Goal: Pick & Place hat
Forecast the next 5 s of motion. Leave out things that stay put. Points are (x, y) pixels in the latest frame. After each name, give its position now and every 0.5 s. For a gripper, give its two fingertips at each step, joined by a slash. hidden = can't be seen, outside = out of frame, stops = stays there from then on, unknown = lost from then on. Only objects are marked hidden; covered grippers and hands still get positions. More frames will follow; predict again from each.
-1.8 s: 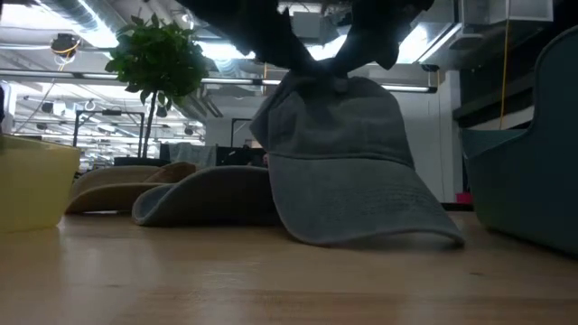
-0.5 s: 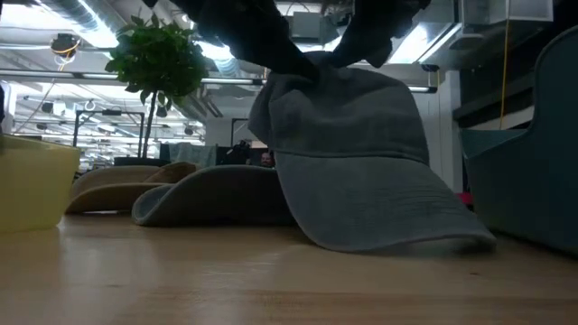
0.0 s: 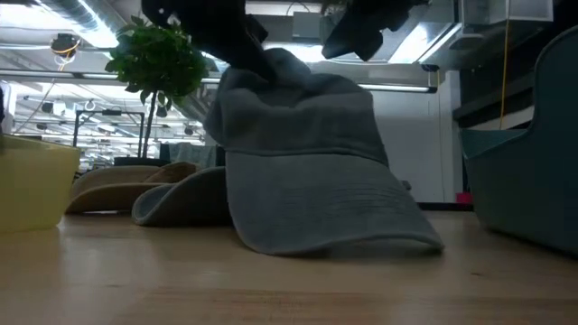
gray baseball cap: (312, 159) (280, 134) (279, 124) (281, 118) (296, 129) (296, 132) (273, 120) (263, 104) (256, 92) (250, 93) (228, 81)
robot's left gripper: (273, 78)/(273, 78) (271, 50)/(270, 50) (277, 33)/(277, 32) (284, 21)/(283, 20) (247, 18)/(246, 15) outside (280, 21)/(280, 1) (272, 42)/(272, 22) (271, 31)/(269, 21) (263, 15)/(262, 14) outside
robot's right gripper: (328, 49)/(326, 55) (332, 47)/(332, 59) (330, 40)/(333, 50) (328, 57)/(331, 61) (336, 58)/(336, 58) (309, 49)/(309, 50) (304, 45)/(304, 46) (294, 32)/(294, 33) (288, 21)/(288, 22) (296, 34)/(297, 38) (313, 34)/(311, 48)

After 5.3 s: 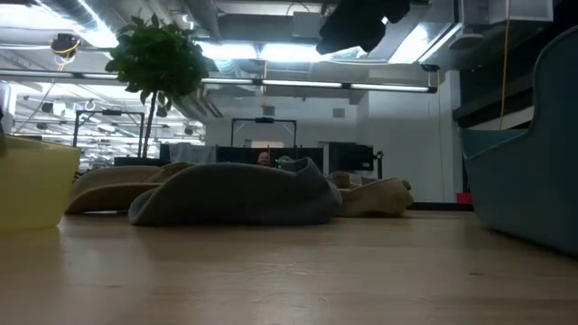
gray baseball cap: hidden hidden hidden hidden hidden (0, 136) (2, 139) (3, 138) (4, 152) stops
robot's right gripper: (324, 38)/(320, 52) (325, 40)/(322, 54) (327, 45)/(324, 59) (339, 88)/(337, 97) (327, 75)/(326, 86) (308, 53)/(310, 66) (305, 51)/(307, 63) stops

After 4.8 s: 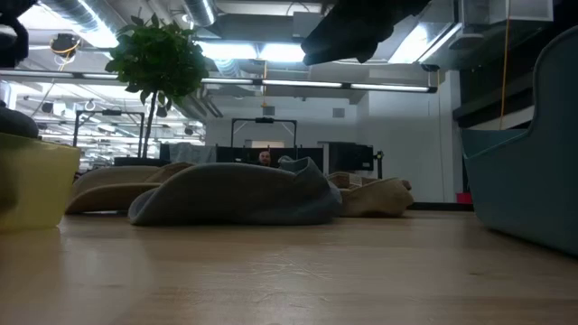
gray baseball cap: (5, 157) (4, 148) (4, 139) (4, 134) (4, 126) stops
robot's left gripper: outside outside outside outside outside outside (170, 67)/(170, 67) (224, 85)/(224, 84) (244, 99)/(244, 99) (258, 92)/(258, 93) (258, 106)/(260, 110)
robot's right gripper: (305, 51)/(306, 61) (306, 52)/(307, 62) (307, 53)/(307, 63) (311, 59)/(311, 68) (318, 69)/(318, 77) (318, 69)/(318, 77) (324, 75)/(323, 83) (330, 92)/(334, 93) (358, 129)/(363, 124) (364, 144)/(363, 140) (362, 157)/(361, 153)

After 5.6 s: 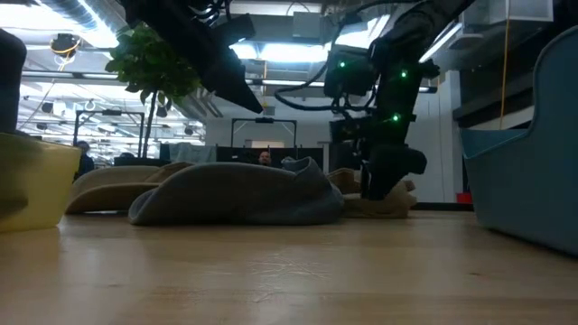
gray baseball cap: (242, 194) (242, 194) (242, 194) (245, 193) (249, 190) (255, 185) (259, 182) stops
tan baseball cap: (358, 196) (357, 195) (357, 195) (361, 195) (351, 162) (332, 108) (321, 75) (325, 75) (329, 74) (331, 70) (331, 60)
robot's left gripper: (258, 108)/(261, 111) (258, 108)/(261, 111) (259, 108)/(261, 111) (259, 108)/(261, 111) (262, 105)/(262, 109) (273, 84)/(270, 90) (266, 60)/(265, 69) (261, 36)/(264, 46) (255, 23)/(260, 34) (263, 11)/(272, 18) (276, 42)/(274, 33)
robot's right gripper: (369, 205)/(364, 198) (354, 172)/(350, 170) (357, 191)/(355, 188) (362, 199)/(361, 198) (367, 167)/(367, 167) (332, 53)/(332, 53) (322, 17)/(323, 17) (324, 31)/(324, 32) (329, 19)/(329, 20) (334, 12)/(334, 13) (335, 1)/(335, 2)

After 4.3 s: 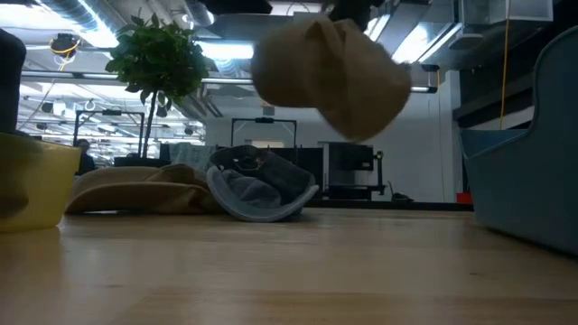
tan baseball cap: (331, 74) (331, 64) (328, 59) (302, 45) (274, 48) (265, 60) (271, 53) (276, 38) (276, 28) (276, 19) (278, 9)
robot's left gripper: (264, 2)/(271, 10) (271, 42)/(274, 39) (275, 27)/(271, 22) outside outside (221, 1)/outside (234, 16)/(234, 14) outside outside outside outside
robot's right gripper: (332, 21)/(332, 21) (335, 4)/(335, 5) (334, 1)/(334, 2) outside/(338, 13) (338, 31)/(335, 41) (335, 20)/(331, 34) (339, 26)/(336, 33) (338, 50)/(342, 52) (325, 27)/(332, 37) (324, 13)/(325, 16) outside

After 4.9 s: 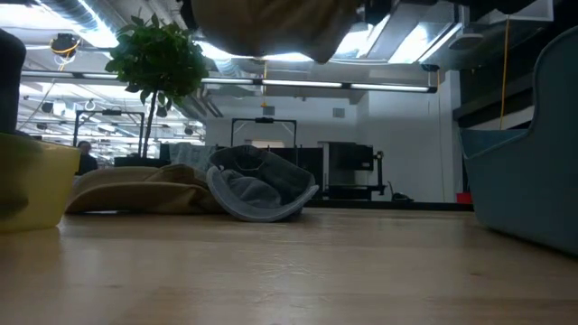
tan baseball cap: (276, 11) (285, 2) (315, 30) (348, 60) (365, 88) (364, 112) (352, 111) (294, 109) (253, 99) (272, 100) (274, 81)
robot's left gripper: outside outside outside outside outside (338, 29)/(334, 23) (336, 41)/(331, 38) outside (280, 12)/(280, 11) (266, 24)/(266, 24) (254, 34)/(254, 34)
robot's right gripper: outside outside outside outside outside (364, 20)/(361, 24) (375, 8)/(371, 14) (367, 36)/(360, 47) (351, 60)/(345, 79) (323, 45)/(327, 65) (317, 12)/(318, 36)

